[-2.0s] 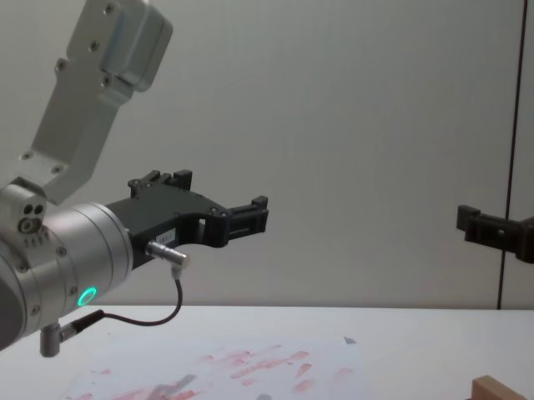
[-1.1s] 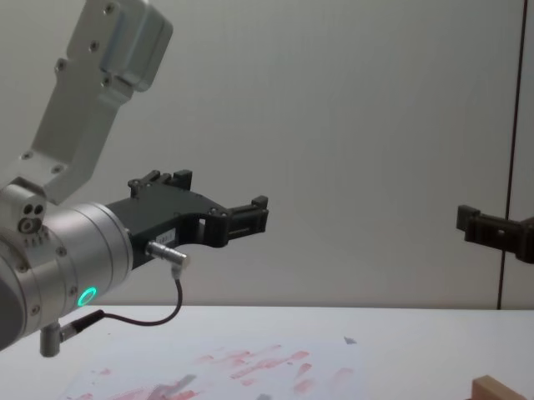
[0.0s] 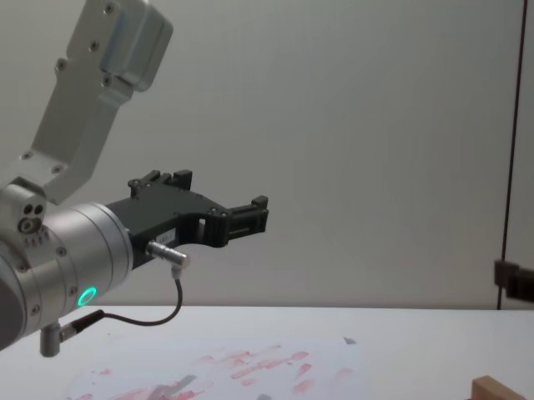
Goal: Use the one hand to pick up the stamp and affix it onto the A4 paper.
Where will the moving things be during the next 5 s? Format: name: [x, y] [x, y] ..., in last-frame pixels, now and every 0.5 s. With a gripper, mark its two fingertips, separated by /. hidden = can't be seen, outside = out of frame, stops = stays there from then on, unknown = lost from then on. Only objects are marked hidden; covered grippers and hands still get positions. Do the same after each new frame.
wooden block stamp: [497, 398] [497, 398] [497, 398] [497, 398] [497, 398] [496, 395] [494, 387] [496, 384] [498, 383] [473, 379] [409, 371]
right gripper: [501, 273]/[532, 251] [492, 330]/[532, 303] [482, 386]/[532, 355] [472, 398]/[531, 378] [471, 398]/[517, 390] [481, 398]/[508, 390] [481, 393]/[507, 381] [482, 391]/[509, 379] [484, 390]/[512, 378] [459, 386]/[487, 374] [395, 378]/[423, 366]

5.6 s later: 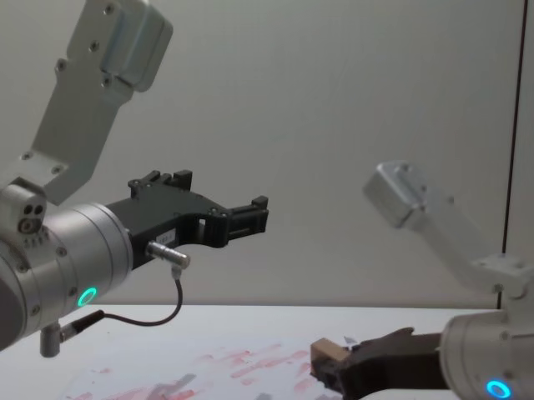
wooden block stamp: [331, 362] [335, 369] [338, 375] [340, 381] [340, 381] [340, 381] [338, 311] [397, 299] [435, 322] [466, 352] [496, 381]
right gripper: [319, 369]/[345, 356] [323, 377]/[348, 362] [327, 385]/[351, 369] [330, 391]/[354, 374] [330, 391]/[354, 374] [330, 391]/[354, 374] [326, 312]/[349, 303] [383, 297]/[406, 289] [422, 323]/[446, 314] [453, 356]/[478, 344] [483, 388]/[511, 375]

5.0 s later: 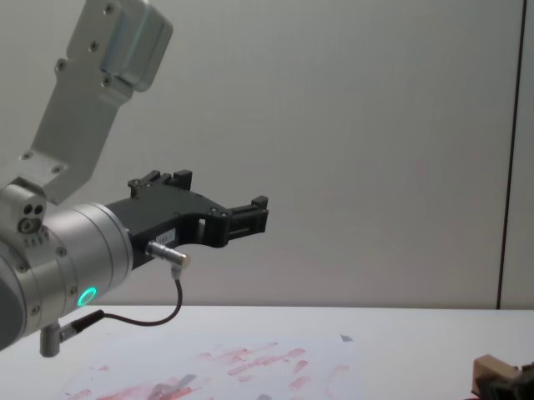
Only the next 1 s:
wooden block stamp: [496, 381] [493, 398] [493, 398]
right gripper: [483, 388]/[511, 375] [464, 398]/[513, 378] [456, 398]/[522, 377]

